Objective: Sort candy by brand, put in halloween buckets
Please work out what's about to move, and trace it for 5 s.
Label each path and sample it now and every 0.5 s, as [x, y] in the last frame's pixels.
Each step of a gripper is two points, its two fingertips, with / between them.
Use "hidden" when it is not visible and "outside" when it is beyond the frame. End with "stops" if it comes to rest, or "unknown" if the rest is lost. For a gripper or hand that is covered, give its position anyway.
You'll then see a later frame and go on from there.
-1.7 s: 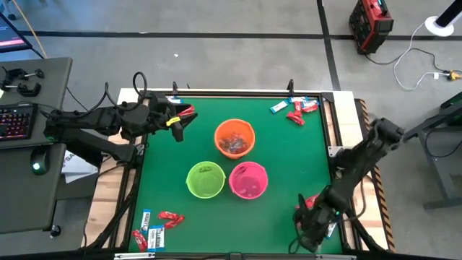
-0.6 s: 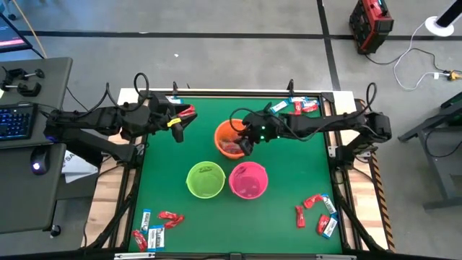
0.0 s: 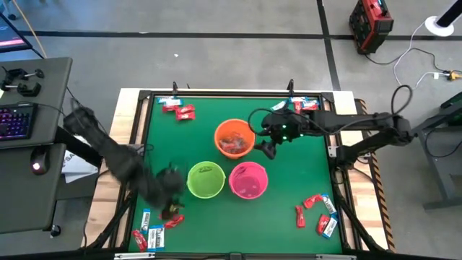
red candy bar: [168, 215] hidden hidden [169, 214] [170, 214] [170, 210] [174, 203] [219, 169] [246, 174] [244, 183] [244, 186]
robot's left gripper: [183, 195]/[185, 206] [169, 212]/[167, 224] [169, 209]/[170, 220] [163, 205]/[164, 206] [170, 201]/[170, 209] [173, 206]/[174, 217] [173, 203]/[173, 205] [226, 166]/[226, 168] [253, 171]/[254, 177] [234, 151]/[235, 161] [193, 112]/[197, 116]
robot's right gripper: [254, 147]/[259, 135] [256, 144]/[262, 133] [256, 144]/[262, 133] [256, 145]/[262, 134] [256, 145]/[262, 134] [257, 145]/[263, 134] [260, 148]/[265, 136] [270, 138]/[275, 128] [270, 139]/[276, 129] [271, 131]/[280, 124] [290, 127]/[304, 126]

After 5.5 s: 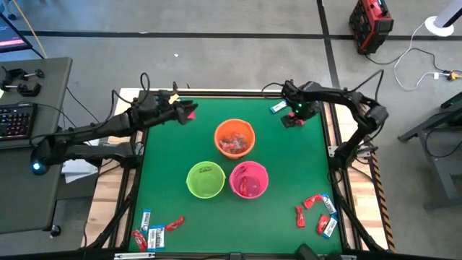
red candy bar: [295, 118] [295, 119] [272, 129] [255, 162] [248, 182] [249, 189] stops
red candy bar: hidden [185, 110] [185, 110] [185, 110] [185, 110] [185, 110] [185, 110] [186, 112] [183, 110] [210, 134] [243, 166]
robot's left gripper: [193, 102]/[198, 105] [189, 94]/[194, 95] [182, 86]/[187, 89] [186, 92]/[190, 96] [186, 93]/[190, 97] [182, 101]/[189, 105] [180, 111]/[186, 116] [182, 117]/[186, 121] [182, 112]/[182, 112] [209, 132]/[209, 132] [244, 167]/[244, 167]
robot's right gripper: [293, 126]/[304, 121] [294, 124]/[299, 121] [278, 130]/[279, 130] [254, 175]/[255, 175] [252, 187]/[256, 184] [259, 165]/[261, 160] [261, 154]/[264, 147] [262, 153]/[266, 146] [264, 154]/[268, 146] [273, 151]/[277, 143] [278, 148]/[282, 140]

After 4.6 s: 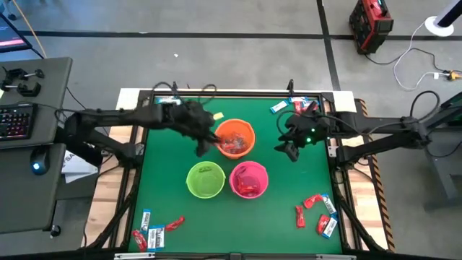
red candy bar: [215, 139] [245, 169] [251, 179] stops
red candy bar: [297, 108] [297, 108] [297, 108] [297, 108] [297, 108] [294, 107] [286, 102] [259, 156] [249, 174] [245, 182] [245, 182]
robot's left gripper: [218, 139]/[218, 139] [246, 172]/[246, 173] [248, 170]/[247, 178] [228, 105]/[229, 113] [199, 73]/[202, 80] [199, 74]/[202, 82] [184, 60]/[189, 68] [187, 70]/[192, 77] [178, 97]/[179, 106] [176, 103]/[176, 111] [191, 116]/[191, 123]
robot's right gripper: [275, 148]/[279, 140] [278, 148]/[282, 140] [281, 151]/[285, 143] [291, 153]/[300, 149] [293, 114]/[302, 114] [292, 114]/[298, 114] [284, 111]/[284, 111] [262, 169]/[263, 167] [250, 184]/[254, 181] [276, 193]/[282, 187] [297, 216]/[305, 214]

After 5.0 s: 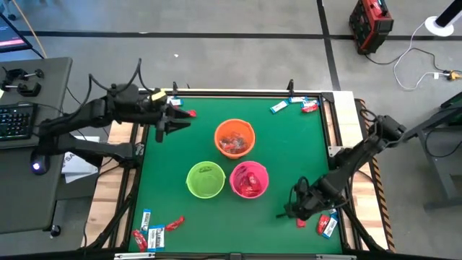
red candy bar: [300, 216] [301, 217] [285, 198] [250, 178] [248, 183] stops
red candy bar: [175, 223] [175, 223] [175, 223] [175, 223] [175, 223] [175, 223] [175, 223] [175, 223] [212, 202] [250, 181] [250, 185]
robot's left gripper: [191, 116]/[191, 123] [192, 117]/[193, 124] [192, 116]/[193, 124] [193, 117]/[194, 124] [190, 145]/[190, 152] [175, 200]/[178, 210] [178, 214]/[182, 223] [180, 222]/[181, 225] [211, 195]/[211, 195] [250, 177]/[251, 181] [211, 122]/[216, 128]
robot's right gripper: [297, 216]/[305, 214] [296, 218]/[304, 216] [286, 199]/[287, 198] [252, 173]/[254, 171] [253, 177]/[260, 167] [279, 167]/[287, 158] [281, 165]/[290, 156] [284, 165]/[292, 155] [295, 167]/[303, 156] [295, 165]/[303, 156] [289, 153]/[300, 149]

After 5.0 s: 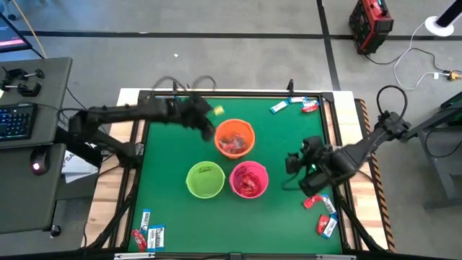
red candy bar: hidden [187, 114] [186, 113] [188, 112] [211, 132] [243, 172] [249, 183] stops
robot's left gripper: [211, 122]/[216, 128] [184, 106]/[190, 111] [191, 112]/[195, 116] [193, 108]/[194, 108] [216, 131]/[215, 132] [249, 172]/[249, 176] [238, 151]/[238, 160] [195, 91]/[198, 99] [186, 90]/[190, 98] [192, 108]/[196, 113] [192, 110]/[196, 115]
robot's right gripper: [289, 153]/[300, 149] [274, 125]/[285, 126] [272, 114]/[283, 114] [272, 112]/[283, 112] [272, 119]/[281, 114] [275, 121]/[283, 114] [289, 108]/[301, 104] [300, 97]/[311, 100] [299, 105]/[308, 109] [302, 106]/[310, 111] [307, 112]/[311, 114]

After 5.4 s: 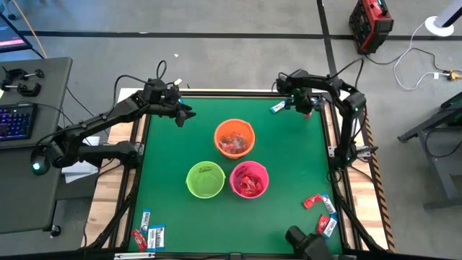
red candy bar: [308, 111] [274, 125] [253, 156] [249, 175] [248, 176] stops
red candy bar: [313, 201] [313, 201] [313, 201] hidden hidden hidden hidden hidden [245, 182] stops
robot's left gripper: [192, 109]/[196, 114] [193, 107]/[196, 113] [197, 99]/[201, 103] [209, 112]/[211, 115] [213, 124]/[213, 129] [212, 125]/[213, 129] [197, 106]/[196, 111] [196, 114]/[196, 119] [187, 112]/[193, 115] [171, 106]/[177, 110] [168, 107]/[173, 112]
robot's right gripper: [309, 115]/[309, 115] [288, 115]/[288, 115] [261, 169]/[261, 169] [257, 178]/[260, 169] [310, 205]/[316, 196] [315, 199]/[317, 191] [291, 195]/[291, 193] [251, 182]/[252, 176] [250, 180]/[255, 168] [247, 174]/[254, 164] [245, 174]/[253, 166]

